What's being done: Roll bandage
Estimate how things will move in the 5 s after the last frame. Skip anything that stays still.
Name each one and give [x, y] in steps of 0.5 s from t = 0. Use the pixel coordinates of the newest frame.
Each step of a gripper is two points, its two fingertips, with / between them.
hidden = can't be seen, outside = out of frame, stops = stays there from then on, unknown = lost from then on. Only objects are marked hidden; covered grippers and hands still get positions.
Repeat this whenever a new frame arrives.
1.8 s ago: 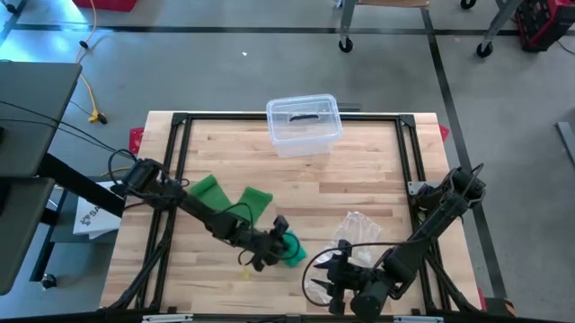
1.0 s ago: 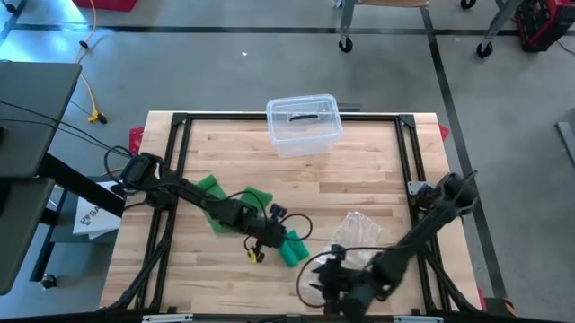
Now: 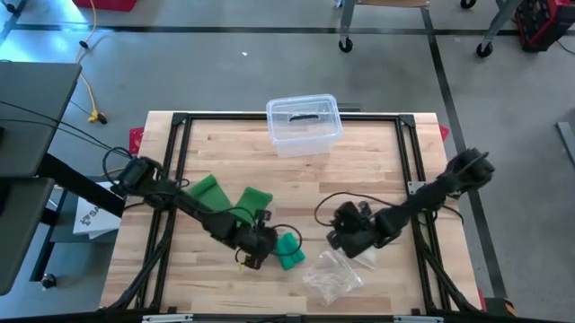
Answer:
teal bandage: [288, 250] [288, 251] [289, 252] [287, 257] [288, 257] [288, 258] [298, 251] [305, 243] [308, 238] [310, 232] [313, 232]
robot's left gripper: [274, 237]/[273, 238] [266, 230]/[266, 230] [273, 247]/[273, 247] [274, 248]/[274, 248] [273, 248]/[273, 248] [272, 247]/[272, 247] [273, 256]/[273, 256] [290, 251]/[290, 251] [303, 239]/[303, 240] [300, 240]/[300, 240] [307, 242]/[307, 242]
robot's right gripper: [330, 222]/[334, 218] [304, 257]/[305, 251] [312, 232]/[316, 227] [298, 257]/[301, 252] [293, 254]/[296, 250] [295, 253]/[296, 251] [316, 235]/[316, 235] [319, 227]/[319, 227] stops

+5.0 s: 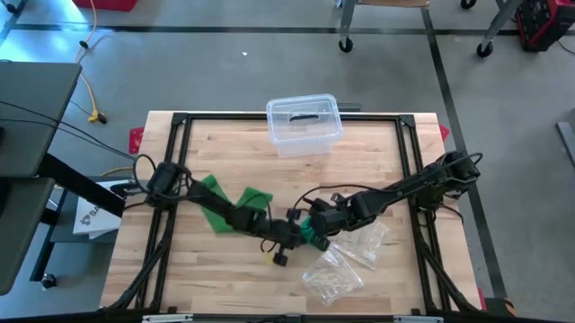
teal bandage: [313, 232] [314, 226] [310, 229] [306, 231] [302, 235] [294, 244] [295, 241] [296, 240] [296, 240] [292, 242] [295, 270]
robot's left gripper: [307, 242]/[307, 242] [315, 225]/[315, 225] [297, 226]/[297, 226] [278, 226]/[278, 227] [274, 228]/[274, 228] [266, 227]/[266, 227] [278, 225]/[278, 225] [287, 243]/[287, 244] [286, 249]/[286, 249] [276, 258]/[276, 258] [283, 264]/[283, 264]
robot's right gripper: [316, 224]/[316, 224] [314, 227]/[314, 227] [313, 227]/[313, 227] [302, 224]/[302, 224] [294, 233]/[294, 233] [285, 252]/[286, 242] [313, 250]/[316, 240] [312, 248]/[314, 238] [310, 236]/[312, 231] [318, 221]/[318, 221] [317, 221]/[317, 221]

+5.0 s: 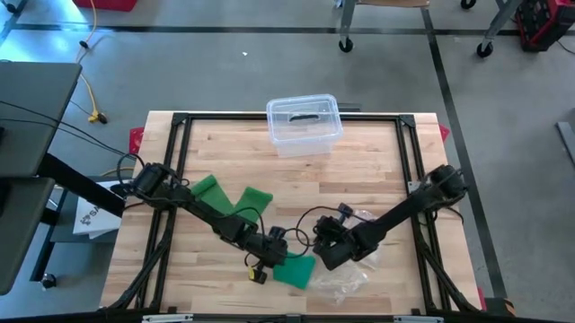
teal bandage: [295, 270] [293, 265] [280, 233] [279, 232] [279, 231] [279, 230] [287, 232] [290, 232] [290, 231] [290, 233] [289, 246]
robot's left gripper: [283, 264]/[283, 264] [280, 245]/[279, 246] [277, 212]/[277, 212] [266, 204]/[266, 210] [266, 250]/[266, 257] [277, 246]/[277, 252] [270, 230]/[271, 238] [267, 239]/[268, 248] [273, 239]/[274, 248] [278, 240]/[280, 248] [281, 246]/[281, 246]
robot's right gripper: [317, 221]/[317, 221] [314, 256]/[314, 250] [303, 260]/[304, 248] [303, 250]/[304, 239] [297, 245]/[298, 234] [293, 248]/[293, 238] [290, 249]/[290, 248] [301, 243]/[301, 243] [301, 242]/[301, 242] [300, 242]/[300, 242] [311, 248]/[311, 248]

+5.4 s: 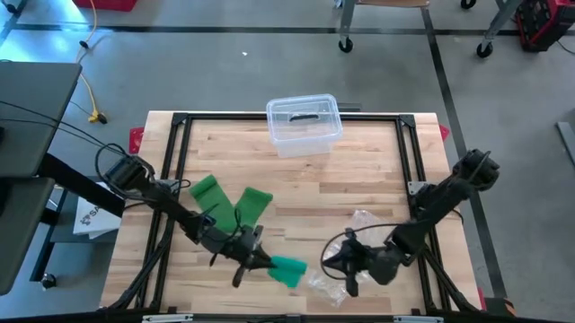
teal bandage: [287, 270] [298, 225] [299, 224] [299, 225] [301, 232] [297, 244] [295, 247] [294, 249] [293, 250] [291, 243] [290, 242]
robot's left gripper: [277, 265]/[277, 266] [292, 220]/[292, 220] [292, 218]/[292, 218] [292, 218]/[292, 219] [291, 229]/[291, 229] [286, 244]/[286, 247] [285, 250]/[284, 257] [288, 243]/[284, 256] stops
robot's right gripper: [322, 263]/[322, 263] [311, 254]/[311, 252] [298, 246]/[298, 237] [295, 246]/[295, 245] [301, 254]/[301, 254] [298, 251]/[298, 251] [295, 249]/[295, 249] [297, 255]/[297, 255] [299, 261]/[299, 261] [295, 242]/[295, 242] [293, 235]/[293, 235]

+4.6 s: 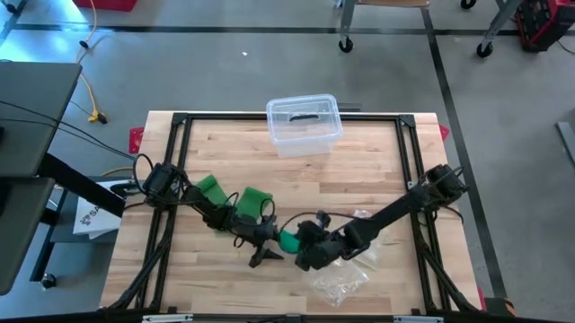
teal bandage: [290, 241] [289, 242] [291, 241] [291, 242] [292, 237] [292, 242] [291, 250] [292, 253] [294, 254] stops
robot's left gripper: [287, 246]/[283, 259] [286, 245]/[283, 258] [286, 245]/[282, 259] [285, 246]/[282, 260] [284, 248]/[282, 257] [281, 256]/[281, 257] [278, 264]/[278, 265] [279, 265]/[279, 266] [278, 270]/[278, 271] [283, 261]/[283, 262] [283, 262]/[283, 263]
robot's right gripper: [294, 237]/[294, 237] [291, 239]/[291, 239] [294, 238]/[294, 238] [293, 238]/[293, 238] [302, 223]/[302, 223] [297, 220]/[297, 220] [293, 232]/[293, 232] [298, 234]/[302, 226] [307, 237]/[312, 227] [298, 257]/[300, 244] [307, 232]/[314, 223]

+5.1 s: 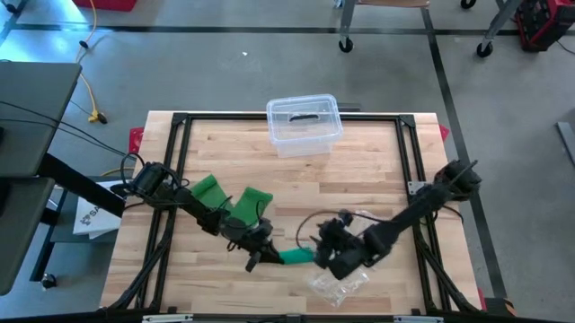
teal bandage: [297, 257] [296, 258] [295, 260] [296, 259] [299, 254] [299, 248] [292, 243] [290, 236] [290, 229] [290, 223] [291, 221]
robot's left gripper: [284, 263]/[284, 264] [281, 263]/[280, 263] [280, 267]/[280, 267] [280, 268]/[279, 268] [282, 247]/[282, 247] [287, 246]/[287, 246] [282, 245]/[282, 245] [281, 242]/[281, 242] [280, 238]/[280, 238] [279, 230]/[279, 230] [279, 229]/[279, 229]
robot's right gripper: [311, 236]/[317, 226] [311, 258]/[316, 245] [292, 265]/[295, 250] [294, 260]/[294, 259] [304, 280]/[304, 280] [294, 255]/[294, 255] [298, 251]/[298, 251] [291, 245]/[291, 245] [291, 240]/[291, 240] [299, 243]/[303, 237] [290, 241]/[291, 232]

